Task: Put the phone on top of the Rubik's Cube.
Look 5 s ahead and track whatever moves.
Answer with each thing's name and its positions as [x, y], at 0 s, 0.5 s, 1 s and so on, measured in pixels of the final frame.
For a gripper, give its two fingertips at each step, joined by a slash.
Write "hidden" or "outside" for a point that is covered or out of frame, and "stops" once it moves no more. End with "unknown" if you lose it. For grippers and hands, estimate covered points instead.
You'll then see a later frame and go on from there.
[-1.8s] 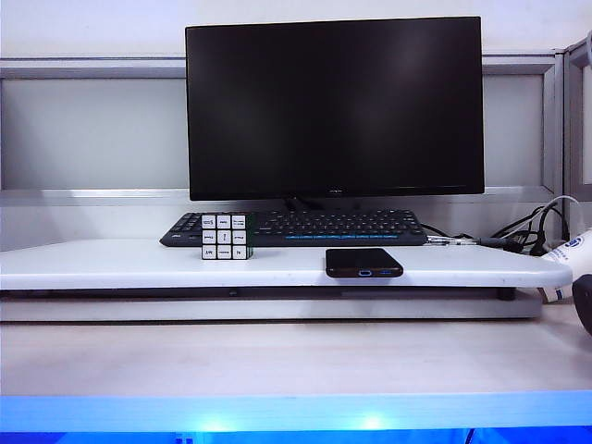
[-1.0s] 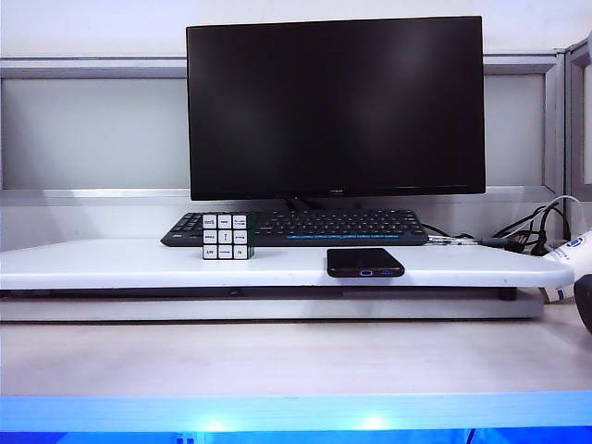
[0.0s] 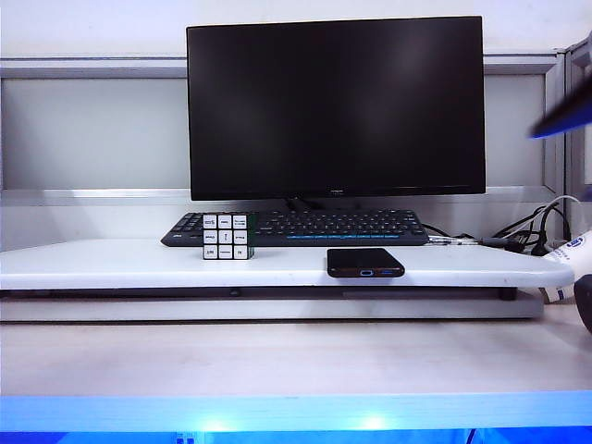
black phone: [364, 262] [364, 262] [364, 262] [364, 262] [361, 260] [358, 255] [346, 228] [291, 171] [262, 168] [239, 189] [223, 200]
robot's right gripper: [528, 138]/[583, 195] [438, 193]/[481, 266] [400, 210]/[426, 281] [375, 234]/[402, 302] [367, 242]/[386, 291] [369, 258]/[371, 262] [356, 223]/[357, 227] [295, 159]/[296, 164] [273, 163]/[275, 167] [240, 182]/[241, 186] [231, 192]/[232, 196]

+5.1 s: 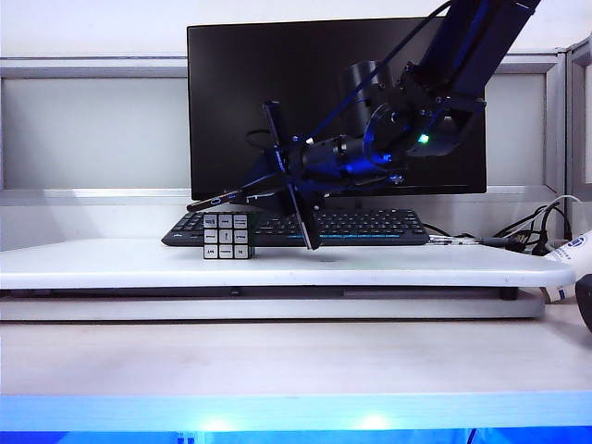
black phone: [222, 199] [219, 204] [224, 205] [230, 207] stops
Rubik's Cube: [228, 236] [228, 236] [234, 236] [240, 236] stops
robot's right gripper: [230, 193]/[232, 197] [229, 200]/[230, 204] [236, 201]/[237, 204] [236, 197]/[242, 213] [230, 179]/[246, 229] [279, 161]/[296, 210] [355, 82]/[383, 102] [467, 38]/[468, 38] [574, 11]/[574, 11] outside outside

